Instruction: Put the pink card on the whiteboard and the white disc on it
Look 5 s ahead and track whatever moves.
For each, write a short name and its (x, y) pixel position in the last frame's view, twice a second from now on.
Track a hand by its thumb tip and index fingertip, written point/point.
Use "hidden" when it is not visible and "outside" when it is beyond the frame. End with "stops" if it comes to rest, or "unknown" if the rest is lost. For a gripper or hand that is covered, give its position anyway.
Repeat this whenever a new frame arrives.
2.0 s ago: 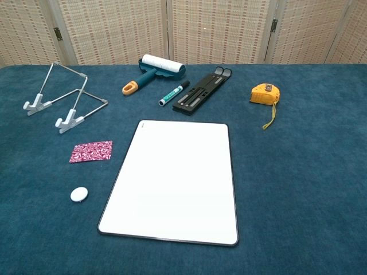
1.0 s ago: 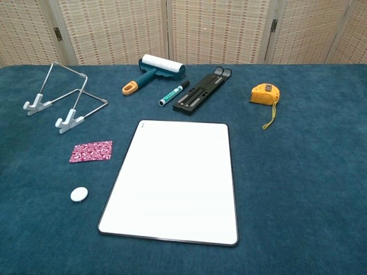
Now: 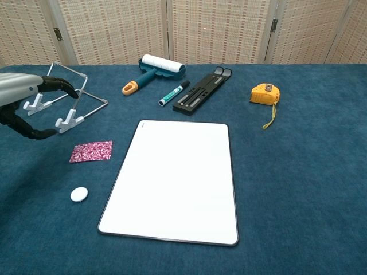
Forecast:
pink patterned card: (91, 152) (91, 152) (91, 152) (91, 152) (92, 152) (95, 151) (111, 142) (146, 144) (161, 159) (162, 164) (162, 164)
silver and black robot hand: (56, 132)/(77, 97) (75, 154)/(93, 126) (82, 163)/(98, 137) (84, 164)/(98, 140) (85, 164)/(98, 141) (88, 162)/(100, 141) (103, 154)/(116, 131) (137, 156)/(152, 132) (150, 166)/(166, 139) (127, 167)/(145, 138) (89, 181)/(108, 155)

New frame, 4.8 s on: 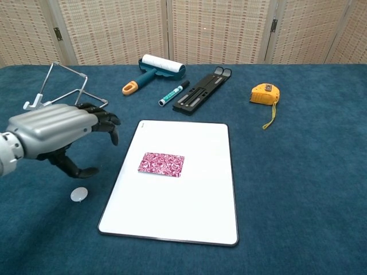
white disc magnet: (79, 194) (79, 194) (79, 194) (79, 194) (79, 194) (99, 176) (144, 158) (160, 158) (166, 161) stops
silver and black robot hand: (97, 170)/(116, 144) (76, 196)/(96, 171) (69, 206)/(87, 183) (72, 205)/(86, 186) (74, 202)/(85, 187) (96, 183)/(105, 170) (140, 165)/(149, 152) (156, 165)/(163, 152) (161, 166)/(175, 146) (125, 140)/(142, 108) outside

